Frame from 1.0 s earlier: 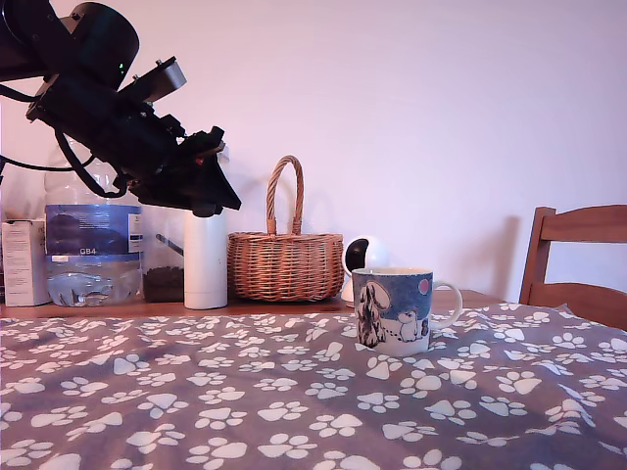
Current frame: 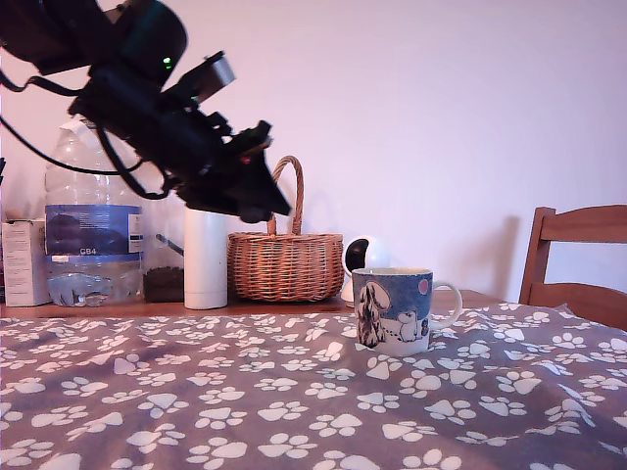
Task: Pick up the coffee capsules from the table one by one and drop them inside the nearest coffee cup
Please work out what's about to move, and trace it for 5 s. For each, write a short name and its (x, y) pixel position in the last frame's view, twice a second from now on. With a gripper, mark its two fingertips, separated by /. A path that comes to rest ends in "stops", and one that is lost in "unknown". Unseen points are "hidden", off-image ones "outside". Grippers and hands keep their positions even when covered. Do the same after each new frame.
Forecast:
dark coffee capsule: (254, 212) (301, 210) (328, 209) (347, 209) (370, 209) (379, 222) (385, 238) (392, 254) hidden hidden hidden
gripper: (271, 215)/(287, 210) (325, 213)/(342, 207) (358, 212)/(375, 206) (353, 219)/(372, 214) (388, 214)/(406, 209) (401, 233)/(420, 230) (407, 262)/(424, 262) (406, 262)/(424, 262) (400, 256)/(439, 259) (408, 247)/(443, 249) (423, 230)/(430, 229)

